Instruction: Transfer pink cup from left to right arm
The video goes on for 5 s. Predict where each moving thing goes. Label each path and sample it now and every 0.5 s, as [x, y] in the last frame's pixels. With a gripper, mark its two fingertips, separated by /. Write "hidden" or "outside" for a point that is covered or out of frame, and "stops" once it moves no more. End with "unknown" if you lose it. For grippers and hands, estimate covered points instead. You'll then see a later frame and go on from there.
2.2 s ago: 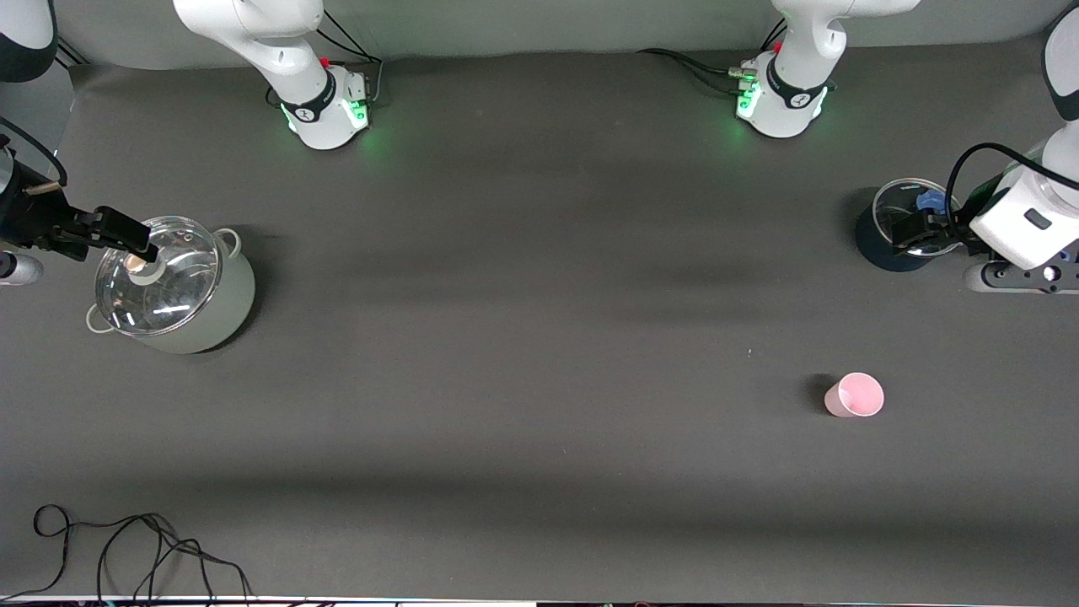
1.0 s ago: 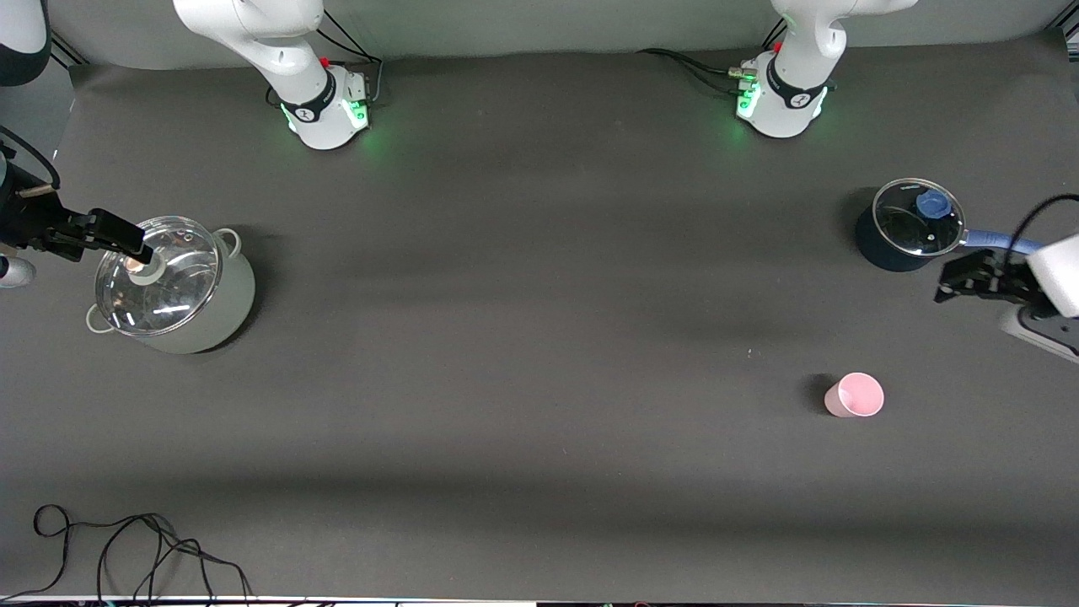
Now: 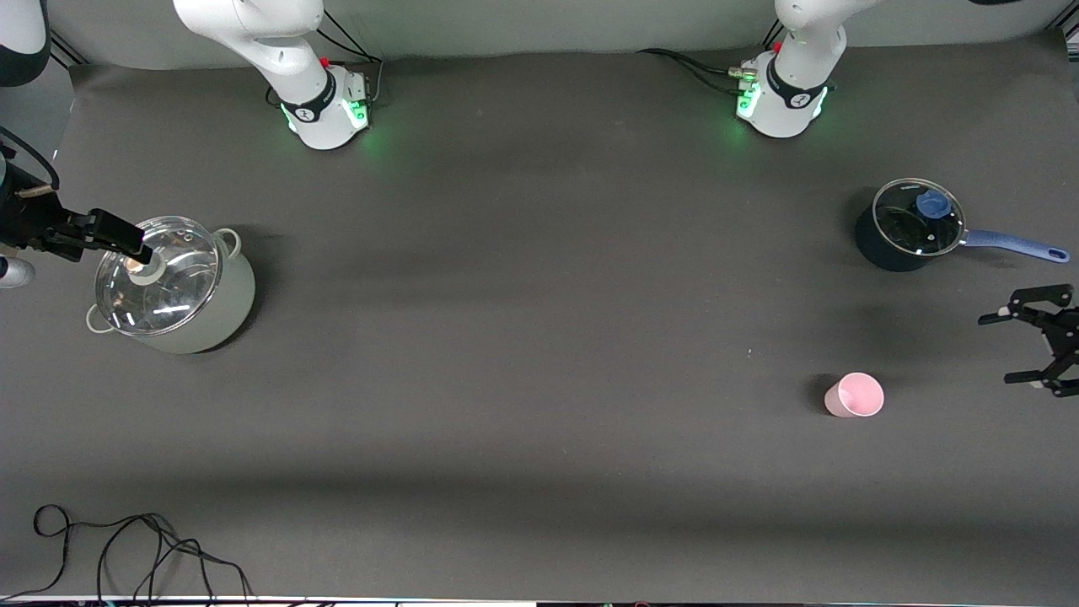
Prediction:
pink cup: [855, 395] [855, 395] [855, 395] [855, 395] [855, 395] [855, 396] [854, 399] [853, 402] [827, 401] [749, 391] [672, 375]
robot's left gripper: [979, 323]/[1003, 377] [929, 336]/[942, 388] [907, 345]/[925, 392] [890, 361]/[913, 405] [861, 364]/[883, 407] [841, 370]/[862, 413] [829, 375]/[850, 418] [828, 385]/[843, 415] [819, 400]/[834, 432] [734, 389]/[747, 424] [651, 355]/[663, 393]
robot's right gripper: [83, 255]/[147, 258] [83, 255]/[147, 258] [83, 256]/[147, 258] [83, 256]/[147, 258] [83, 256]/[147, 258] [83, 256]/[146, 258] [83, 256]/[146, 258] [83, 256]/[146, 258] [84, 253]/[145, 260] [121, 234]/[163, 262] [226, 207]/[254, 251]

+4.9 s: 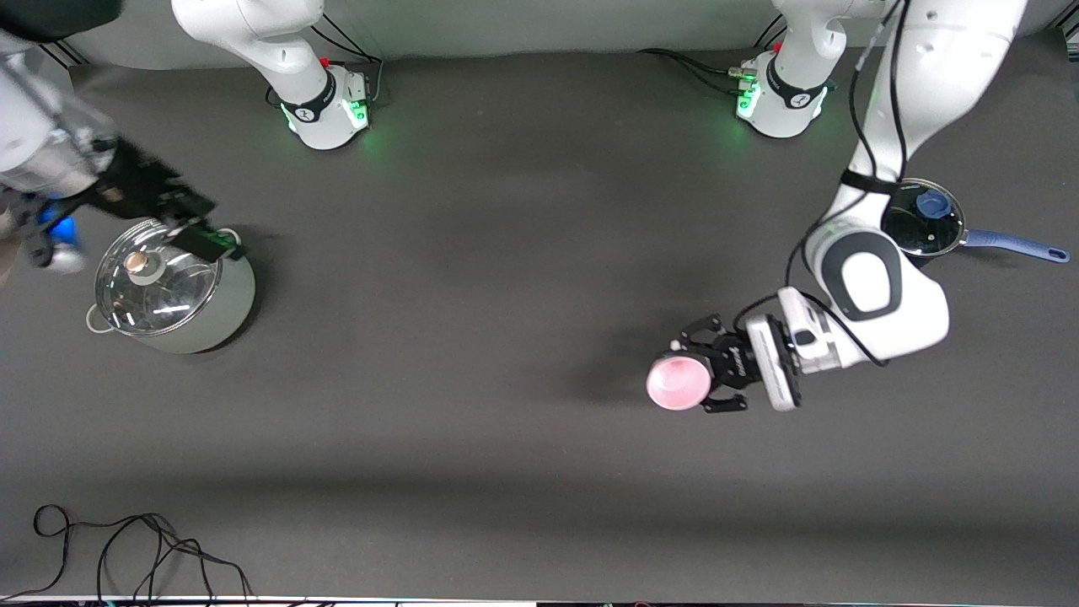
pink cup: [679, 381] [607, 322] [534, 263] [519, 251] [520, 253] [518, 252] [512, 250] [506, 255] [485, 264] [407, 283] [328, 303]
robot's left gripper: [658, 359]/[670, 397] [582, 289]/[591, 331] [517, 244]/[524, 284] [517, 246]/[525, 286] [517, 247]/[526, 287] [517, 248]/[526, 287] [513, 243]/[521, 283] [520, 241]/[533, 294] [558, 266]/[575, 324] [669, 260]/[675, 319] [816, 228]/[822, 277]
robot's right gripper: [212, 212]/[240, 254] [349, 190]/[373, 241] [422, 177]/[441, 231] [469, 163]/[495, 213] [487, 191]/[512, 240] [497, 209]/[510, 235] [504, 228]/[505, 229] [503, 228]/[504, 229] [476, 246]/[477, 247] [357, 273]/[357, 274] [239, 285]/[240, 286]

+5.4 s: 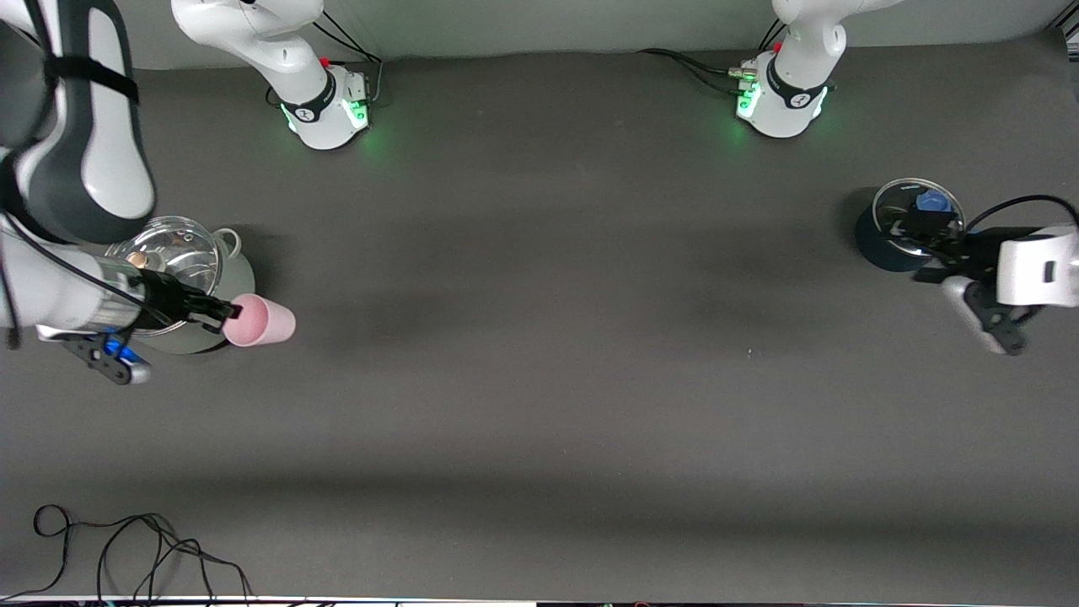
pink cup: [260, 320] [288, 340] [300, 348] stops
robot's left gripper: [880, 233]/[912, 272] [916, 238]/[978, 255] [908, 264]/[979, 265] [897, 267]/[965, 266] [896, 268]/[961, 267] [900, 269]/[966, 267] [899, 269]/[965, 267] [899, 269]/[965, 267] [899, 268]/[965, 269] [906, 269]/[974, 270] [909, 272]/[978, 273]
robot's right gripper: [235, 309]/[236, 310] [269, 332]/[269, 332] [283, 340]/[284, 340] [267, 338]/[283, 348] [191, 297]/[234, 315] [109, 261]/[169, 270] [85, 262]/[149, 267] [90, 264]/[153, 268] [68, 269]/[132, 271] [63, 261]/[128, 262] [90, 276]/[155, 275]

